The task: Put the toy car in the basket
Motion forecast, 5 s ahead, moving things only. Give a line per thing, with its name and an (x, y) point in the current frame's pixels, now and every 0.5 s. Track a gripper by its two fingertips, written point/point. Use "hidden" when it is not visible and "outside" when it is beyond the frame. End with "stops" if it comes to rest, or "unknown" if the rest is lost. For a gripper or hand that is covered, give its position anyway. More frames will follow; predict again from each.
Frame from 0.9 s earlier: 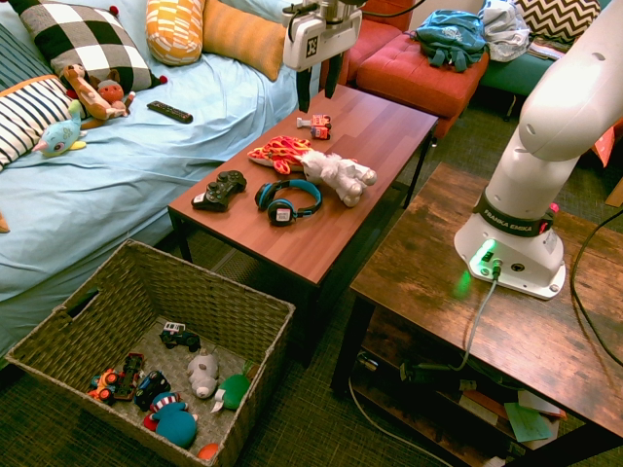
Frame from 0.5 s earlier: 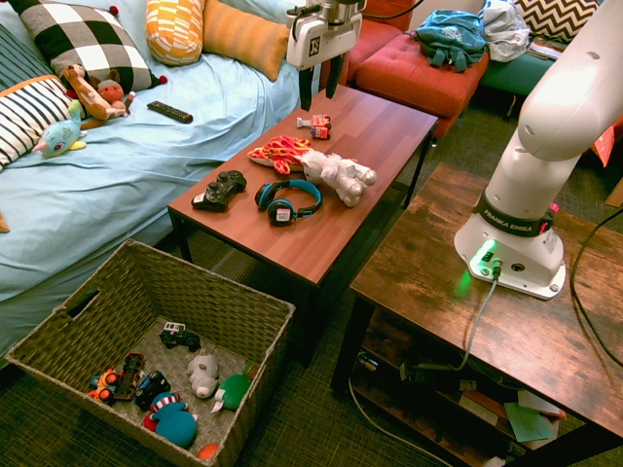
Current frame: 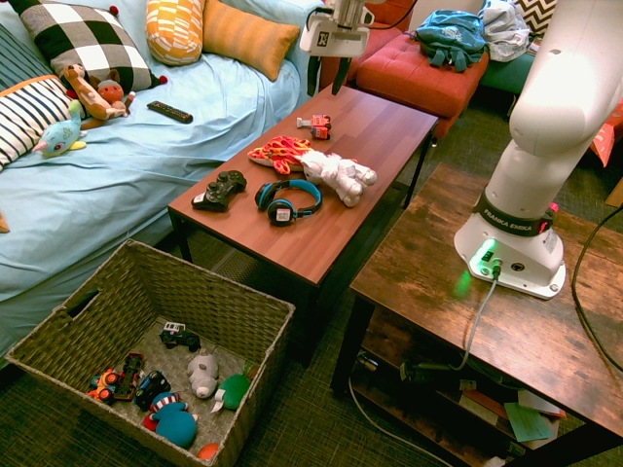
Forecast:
orange toy truck: (316, 125) (316, 125) (315, 125) (314, 125) (311, 122) (299, 100) (248, 89) (186, 178) (169, 298) (163, 299) (142, 347)
robot gripper: (311, 95)/(334, 94) (310, 111)/(335, 113) (309, 118)/(331, 119) (308, 124)/(327, 124) (305, 126)/(323, 125) (291, 100)/(311, 98) (238, 90)/(258, 82) (175, 186)/(193, 162) (155, 308)/(174, 275) (143, 286)/(168, 248) (132, 246)/(168, 208)

